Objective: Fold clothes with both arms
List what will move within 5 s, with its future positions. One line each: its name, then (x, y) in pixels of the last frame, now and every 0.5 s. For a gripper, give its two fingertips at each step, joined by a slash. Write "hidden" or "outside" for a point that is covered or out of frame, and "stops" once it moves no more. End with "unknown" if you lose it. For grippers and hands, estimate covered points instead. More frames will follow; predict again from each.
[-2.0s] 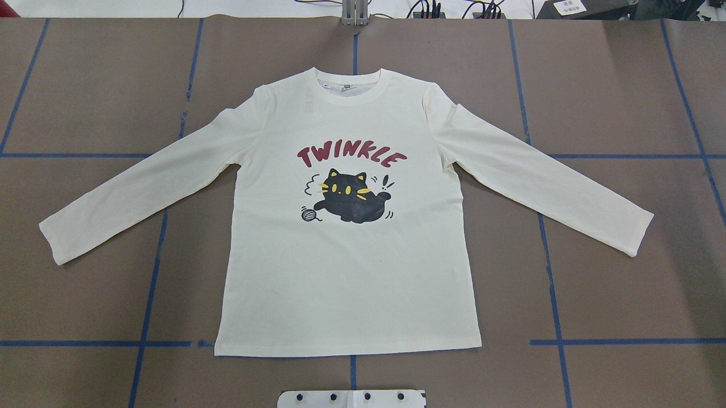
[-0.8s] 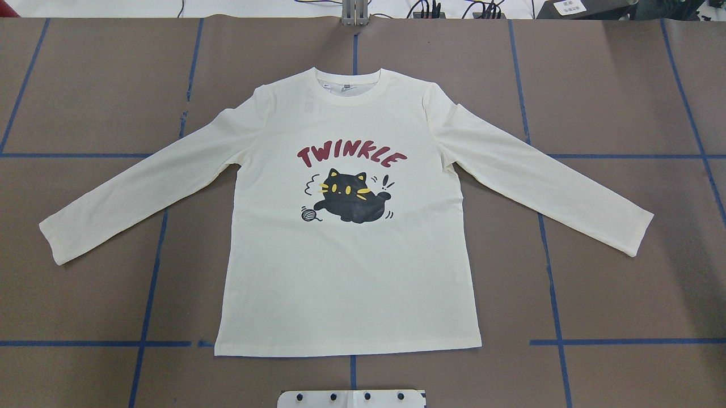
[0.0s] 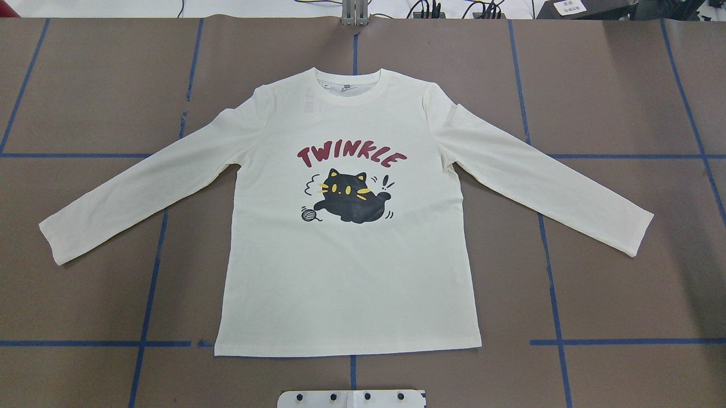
white long-sleeve cat shirt: (346, 212) (346, 212) (346, 212) (346, 212) (346, 212) (346, 212) (345, 212) (344, 212) (337, 210) (331, 210) (325, 210)
robot's right gripper: outside (673, 170)/(713, 170) (631, 199)/(661, 200) (635, 208)/(659, 209) (636, 211)/(658, 212) (639, 211)/(646, 211) (632, 205)/(633, 205) (607, 177)/(608, 177) (533, 113)/(534, 113) (438, 49)/(438, 49) (330, 41)/(330, 41)

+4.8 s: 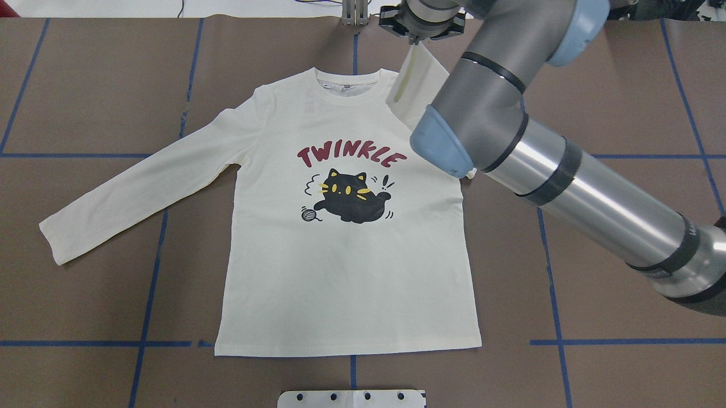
robot's left gripper: outside outside outside outside outside outside outside outside outside/(20, 236) (21, 236)/(53, 262) (34, 246)/(64, 271)
robot's right gripper: (374, 36)/(375, 36) (295, 67)/(295, 67) (269, 113)/(270, 113) (247, 110)/(248, 110) (231, 106)/(254, 108) (225, 62)/(274, 72) (323, 16)/(377, 21) (466, 33)/(515, 27) (583, 70)/(625, 57) (636, 96)/(676, 79) (640, 98)/(681, 81)

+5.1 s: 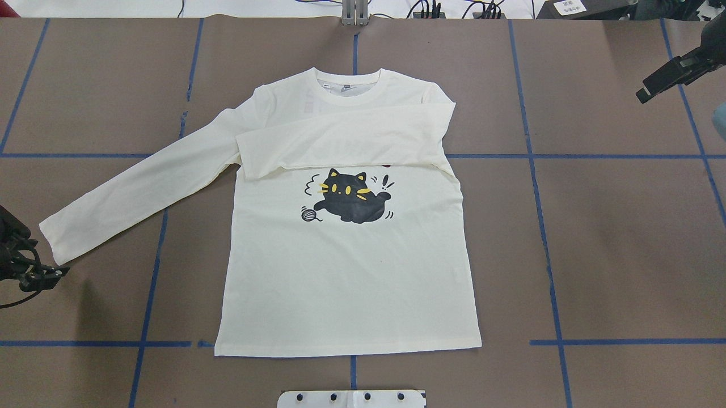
white long-sleeve cat shirt: (323, 213) (323, 213) (323, 213) (328, 213) (335, 212) (342, 212) (347, 214) stops
robot's left gripper: (35, 246)/(65, 271) (47, 243)/(74, 266) (63, 249)/(68, 254) (82, 220)/(83, 221) (127, 134)/(128, 135) (212, 67)/(213, 68) (337, 57)/(339, 57) (400, 116)/(401, 116) (412, 127)/(424, 129) (373, 118)/(415, 130) (294, 99)/(333, 122)
robot's right gripper: (640, 98)/(681, 81) (641, 99)/(682, 82) (641, 99)/(681, 82) (644, 105)/(684, 88) (654, 112)/(694, 97) (660, 110)/(701, 95) (666, 105)/(708, 91) (669, 104)/(711, 90) (669, 104)/(711, 90) (644, 86)/(687, 73) (540, 90)/(580, 73)

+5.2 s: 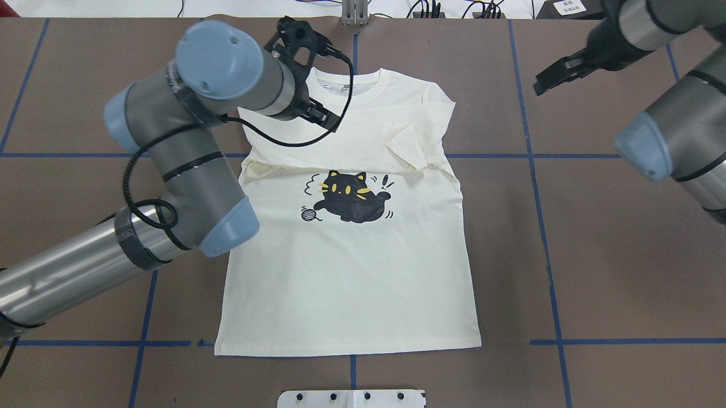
robot's left gripper: (261, 91)/(300, 115) (206, 87)/(243, 114) (188, 96)/(227, 122) (183, 99)/(222, 125) stops
robot's right gripper: (496, 94)/(537, 78) (425, 113)/(467, 101) (402, 134)/(443, 120) (375, 133)/(409, 118) (372, 139)/(400, 125) (378, 149)/(400, 137) (386, 148)/(406, 137) (388, 148)/(406, 138) (389, 149)/(406, 139) (391, 148)/(405, 139) (397, 140)/(398, 140)

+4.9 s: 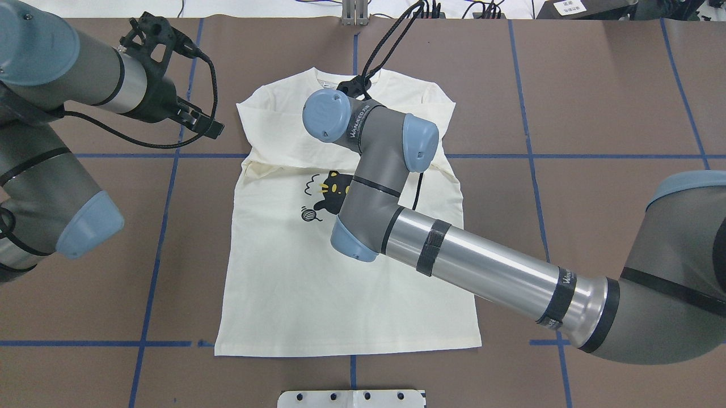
robot's left gripper: (181, 104)/(220, 129) (182, 104)/(220, 129) (183, 104)/(221, 129) (183, 104)/(221, 129) (184, 103)/(225, 125) (183, 147)/(228, 158) (209, 249)/(255, 245) (217, 314)/(248, 307) (212, 327)/(238, 321) (213, 339)/(238, 334) (212, 340)/(235, 336)
robot's right gripper: (396, 142)/(399, 140) (410, 126)/(410, 125) (442, 118)/(443, 118) (441, 117)/(452, 108) (427, 117)/(466, 100) (443, 173)/(489, 173) (453, 266)/(497, 279) (453, 298)/(494, 313) stops

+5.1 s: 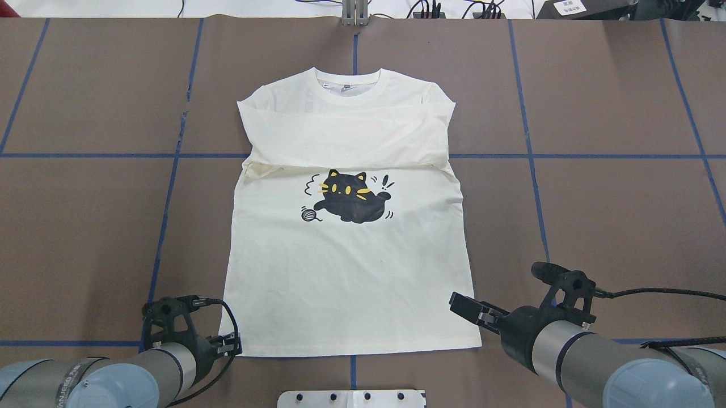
robot's left gripper: (212, 340)/(235, 336) (214, 340)/(234, 337) (216, 340)/(232, 338) (215, 340)/(230, 338) (215, 346)/(231, 343) (220, 349)/(228, 348) (225, 347)/(226, 347) (231, 341)/(232, 341) (232, 335)/(233, 335) stops
robot's right gripper: (453, 297)/(494, 313) (452, 297)/(494, 313) (452, 297)/(494, 313) (452, 298)/(494, 313) (452, 298)/(494, 313) (452, 298)/(494, 313) (456, 300)/(497, 314) (473, 305)/(508, 319) (472, 316)/(504, 329) (464, 328)/(491, 338) (465, 334)/(487, 342)

